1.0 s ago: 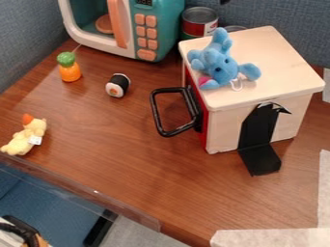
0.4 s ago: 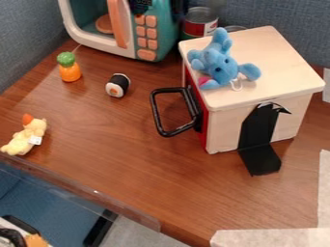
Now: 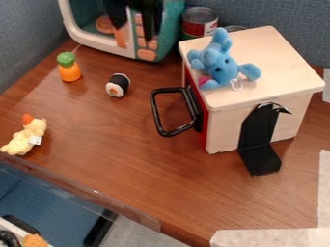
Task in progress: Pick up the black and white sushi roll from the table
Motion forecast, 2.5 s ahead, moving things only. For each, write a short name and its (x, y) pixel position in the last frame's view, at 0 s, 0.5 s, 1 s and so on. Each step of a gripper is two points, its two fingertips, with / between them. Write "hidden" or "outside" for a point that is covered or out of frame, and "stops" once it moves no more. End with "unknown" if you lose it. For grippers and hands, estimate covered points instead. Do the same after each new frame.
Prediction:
black and white sushi roll: (118, 86) (118, 86) (118, 86) (118, 85) (110, 92) (92, 109)
black robot gripper: (118, 29)/(149, 41) (112, 53)/(140, 65) (105, 76)/(130, 86) (105, 85)/(128, 93) (100, 93)/(118, 101) (83, 107)/(99, 120)

